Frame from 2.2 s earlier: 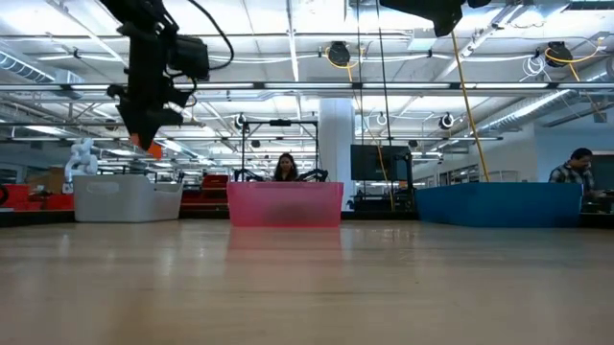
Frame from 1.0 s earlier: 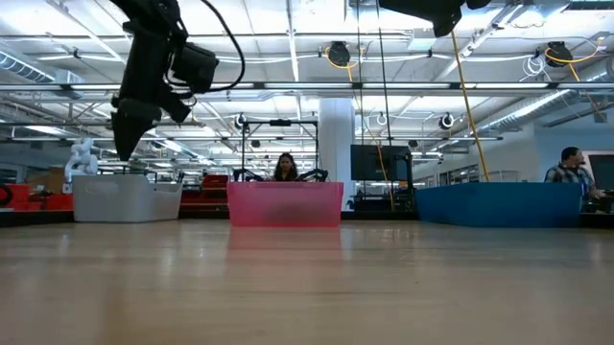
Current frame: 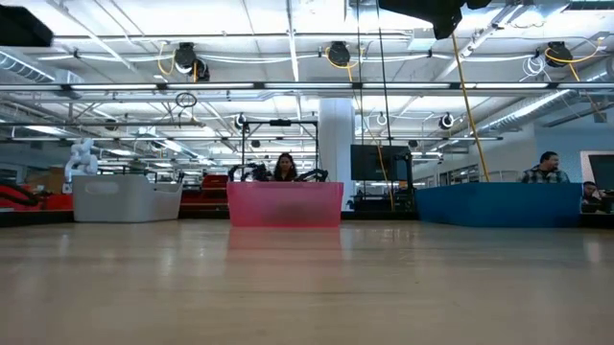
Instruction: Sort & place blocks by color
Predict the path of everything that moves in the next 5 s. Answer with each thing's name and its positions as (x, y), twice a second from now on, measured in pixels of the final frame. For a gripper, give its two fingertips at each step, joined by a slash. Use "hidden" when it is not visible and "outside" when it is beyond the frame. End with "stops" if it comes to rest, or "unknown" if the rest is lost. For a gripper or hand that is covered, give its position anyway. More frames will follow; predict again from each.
robot's left gripper: outside outside outside outside outside (197, 138)/(188, 135) (287, 124)/(294, 124) (294, 128)/(301, 126) (292, 77)/(296, 67) (280, 62)/(279, 58) (254, 96)/(254, 96)
robot's right gripper: outside outside outside outside outside outside outside outside outside/(380, 10) (382, 47)/(386, 57) (364, 121)/(368, 125)

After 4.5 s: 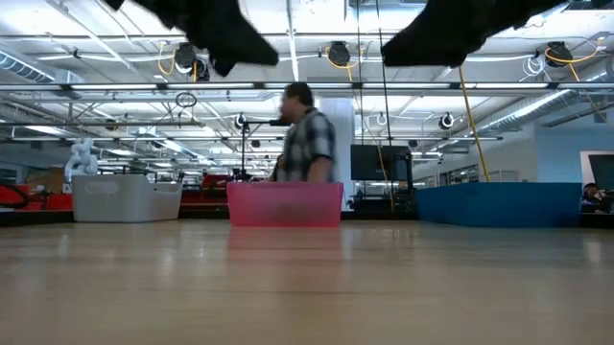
robot's left gripper: (280, 62)/(279, 58) (254, 96)/(254, 96) (210, 96)/(210, 96) (175, 122)/(175, 122) (152, 144)/(152, 144) (147, 121)/(147, 121) (141, 106)/(141, 106) (140, 100)/(140, 100) stops
robot's right gripper: (382, 47)/(386, 57) (364, 121)/(368, 125) (396, 104)/(396, 104) (456, 107)/(456, 107) (478, 88)/(478, 88) (480, 99)/(480, 99) (480, 100)/(480, 100) (481, 104)/(481, 104) stops

